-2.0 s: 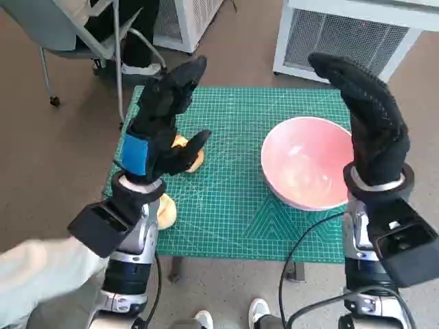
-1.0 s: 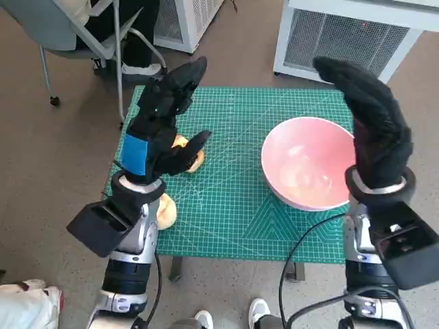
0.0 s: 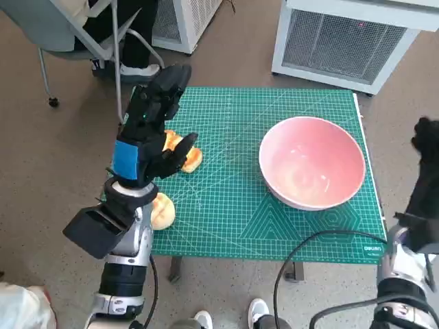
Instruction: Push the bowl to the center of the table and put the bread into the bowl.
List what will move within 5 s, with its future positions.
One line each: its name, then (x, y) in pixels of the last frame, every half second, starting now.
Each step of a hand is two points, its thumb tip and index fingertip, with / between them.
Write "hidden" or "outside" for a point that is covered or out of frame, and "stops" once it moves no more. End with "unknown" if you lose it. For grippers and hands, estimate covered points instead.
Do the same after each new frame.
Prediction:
pink bowl: (313, 163) (313, 163) (305, 163) (282, 160) (265, 157) (261, 156) stops
left robot hand: (195, 135)/(188, 67) (194, 135)/(188, 67) (189, 136)/(182, 70) (178, 141)/(169, 71) (170, 142)/(161, 70) (161, 142)/(155, 77) (160, 145)/(168, 91) (165, 151)/(191, 107) (170, 157)/(195, 125) (172, 162)/(198, 135) (174, 166)/(200, 146)
right robot hand: (438, 149)/(425, 122) (432, 155)/(398, 135) (396, 139)/(367, 127) (371, 120)/(343, 113) (352, 106)/(325, 102) (376, 82)/(340, 72) (405, 95)/(338, 59) (427, 130)/(324, 63) (426, 141)/(327, 68) (428, 146)/(331, 71) (426, 149)/(331, 74)

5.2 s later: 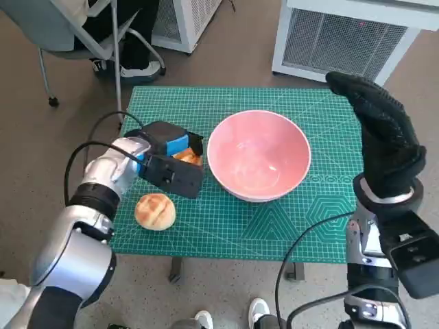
long bread roll: (179, 154) (174, 134) (184, 94) (206, 65) (233, 80) (257, 115) (261, 143) (260, 159) (262, 160) (257, 164) (251, 168)
left robot hand: (175, 167)/(201, 151) (168, 147)/(189, 128) (179, 109)/(197, 82) (202, 82)/(217, 59) (226, 97)/(241, 81) (250, 127)/(266, 115) (252, 150)/(274, 135) (235, 154)/(275, 118) (208, 152)/(251, 96) (168, 181)/(208, 129) (129, 210)/(165, 162)
right robot hand: (423, 151)/(329, 76) (427, 153)/(332, 80) (431, 156)/(335, 81) (435, 160)/(338, 82) (434, 160)/(338, 82) (431, 162)/(335, 84) (433, 166)/(338, 84) (430, 168)/(337, 85) (428, 169)/(335, 87) (426, 169)/(331, 89) (423, 169)/(326, 92)

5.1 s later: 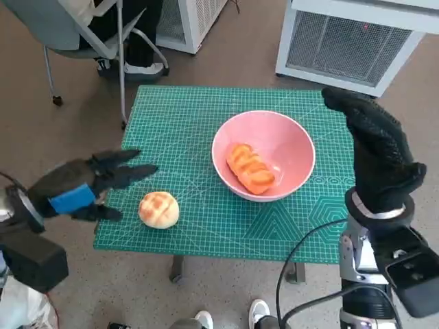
round bread bun: (156, 211) (156, 211) (158, 208) (159, 202) (161, 181) (190, 149) (260, 114) (276, 125) (273, 142) (265, 147) (263, 147)
left robot hand: (121, 216)/(156, 169) (135, 232)/(169, 188) (153, 231)/(180, 190) (160, 221)/(181, 187) (158, 200)/(179, 168) (184, 170)/(209, 134) (256, 136)/(285, 99) (269, 144)/(300, 114) (264, 153)/(299, 128) (261, 143)/(284, 103) (254, 122)/(251, 51)
right robot hand: (423, 169)/(325, 93) (419, 164)/(321, 90) (418, 163)/(320, 90) (419, 164)/(321, 90) (420, 164)/(322, 89) (421, 161)/(323, 87) (418, 155)/(322, 83) (424, 159)/(328, 84) (431, 162)/(334, 84) (436, 160)/(340, 79) (438, 150)/(346, 64)

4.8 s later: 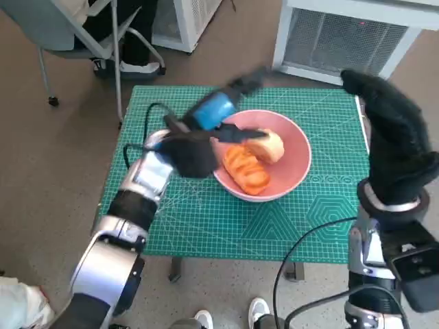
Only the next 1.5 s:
left robot hand: (266, 134)/(266, 71) (239, 109)/(234, 30) (225, 111)/(229, 25) (224, 118)/(226, 24)
right robot hand: (438, 158)/(344, 75) (438, 135)/(347, 46) (438, 106)/(343, 14) (438, 93)/(331, 14)

